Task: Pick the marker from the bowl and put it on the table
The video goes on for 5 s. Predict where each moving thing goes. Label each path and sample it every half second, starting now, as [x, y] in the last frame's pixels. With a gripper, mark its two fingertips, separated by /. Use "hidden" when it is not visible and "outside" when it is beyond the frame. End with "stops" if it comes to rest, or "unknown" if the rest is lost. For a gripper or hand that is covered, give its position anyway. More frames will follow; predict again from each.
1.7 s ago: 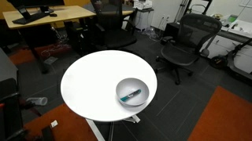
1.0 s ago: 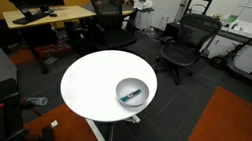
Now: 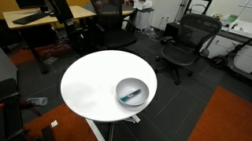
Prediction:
gripper: [73, 31]/[63, 23] [98, 47]/[87, 37] [113, 66]/[102, 55] [117, 75]/[106, 63] [118, 76]/[107, 65] [122, 85]/[112, 74] [132, 90]/[122, 79] [137, 95]/[127, 83] [138, 97]/[128, 85] [138, 98]/[128, 86] [139, 98]/[130, 89]

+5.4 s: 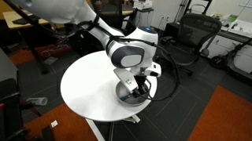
teal-capped marker: [131, 95] [130, 91] [130, 86] [125, 80] [112, 72] [98, 64] [90, 62] [89, 65] [89, 67] stops
gripper: [137, 97]/[133, 93] [135, 96]/[134, 94] [138, 89]/[136, 87] [135, 80]/[133, 78] [119, 70]/[117, 68] [105, 63]/[103, 62] [97, 61]/[95, 60] [95, 65]/[94, 64] [97, 67]/[93, 63] [99, 66]/[92, 59] [100, 62]/[94, 55]

